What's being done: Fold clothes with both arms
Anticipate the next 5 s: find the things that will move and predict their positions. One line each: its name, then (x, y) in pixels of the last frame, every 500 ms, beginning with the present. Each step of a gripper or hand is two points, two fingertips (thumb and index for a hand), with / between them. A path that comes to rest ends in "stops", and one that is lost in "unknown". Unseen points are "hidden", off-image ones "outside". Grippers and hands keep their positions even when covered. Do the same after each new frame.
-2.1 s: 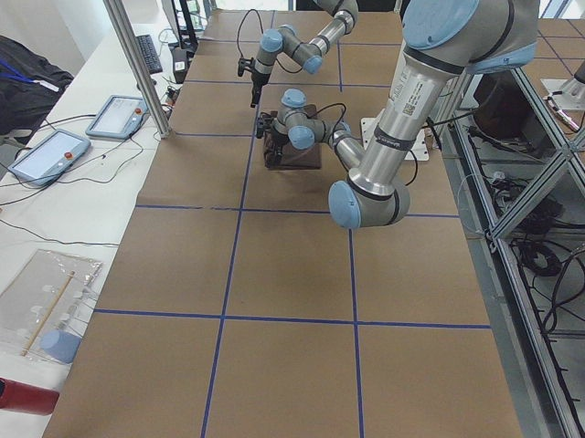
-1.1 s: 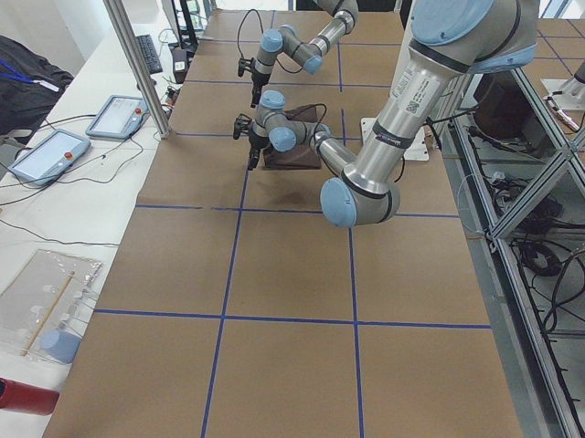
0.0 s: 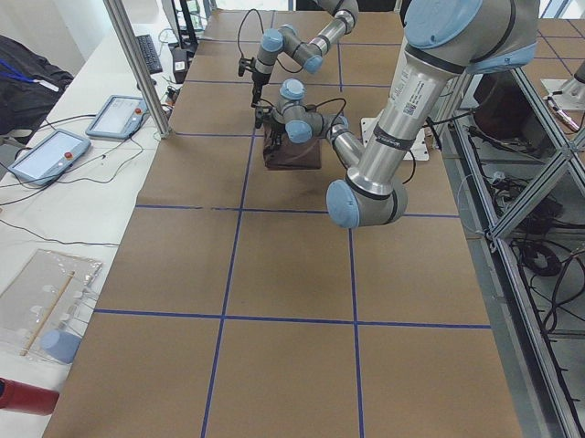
robot's left gripper: (272, 150)/(272, 138) (272, 153)/(272, 141) (275, 150)/(275, 139) (277, 148)/(277, 143) (277, 146)/(277, 146) (265, 148)/(265, 148) (254, 151)/(254, 151) (252, 151)/(254, 139) (252, 156)/(257, 139) stops
robot's right gripper: (253, 107)/(255, 94) (254, 107)/(255, 94) (254, 107)/(255, 94) (254, 107)/(255, 94) (254, 107)/(255, 94) (254, 107)/(255, 94) (253, 107)/(255, 94) (255, 109)/(257, 97) (264, 121)/(267, 110) (261, 123)/(264, 114) (259, 124)/(262, 116)

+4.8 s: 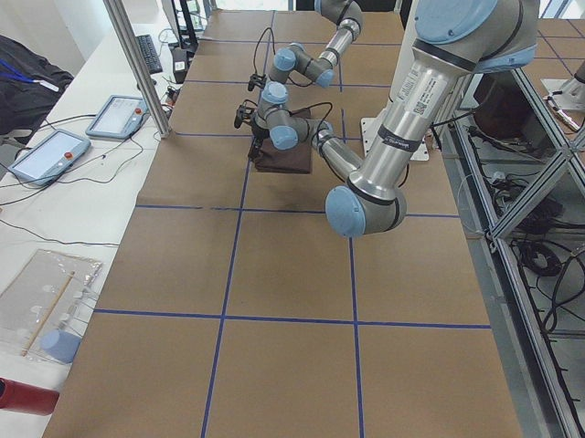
hand on the left: outside outside outside outside outside outside outside (14, 72)/(16, 80) (12, 68)/(13, 76) (10, 62)/(8, 70) (9, 62)/(7, 69)
hand on the right: outside outside outside outside outside outside outside (30, 56)/(27, 59) (24, 50)/(20, 53) (14, 40)/(9, 42) (11, 37)/(6, 39)
robot's left gripper: (252, 157)/(257, 140) (252, 157)/(257, 140) (252, 157)/(257, 140) (252, 157)/(257, 140) (252, 157)/(257, 140) (256, 156)/(261, 138) (271, 165)/(278, 147) (257, 212)/(267, 191) (258, 302)/(267, 273) (283, 319)/(286, 286) (283, 317)/(285, 283)
robot's right gripper: (260, 124)/(263, 115) (259, 123)/(262, 116) (260, 121)/(260, 120) (257, 117)/(257, 117) (254, 114)/(254, 114) (254, 108)/(255, 103) (260, 70)/(260, 58) (268, 33)/(267, 23) (288, 14)/(285, 5) (298, 12)/(296, 3) (299, 11)/(297, 2)

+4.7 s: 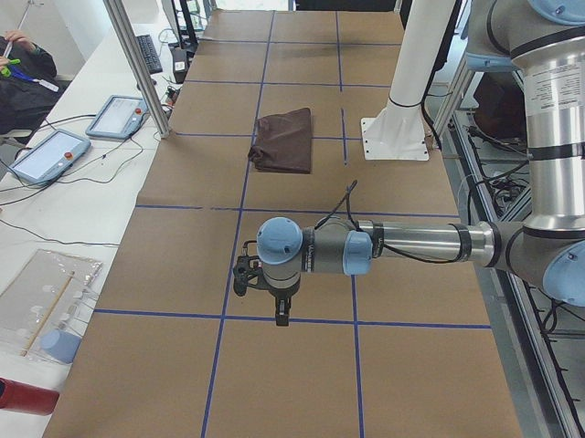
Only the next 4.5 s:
hand on the left: (9, 60)/(6, 68) (9, 63)/(7, 70) (8, 66)/(8, 72) (9, 68)/(10, 73) (11, 68)/(13, 75) (13, 68)/(16, 76) (10, 67)/(13, 73) (7, 66)/(10, 72) (7, 68)/(11, 74) (12, 71)/(16, 79)

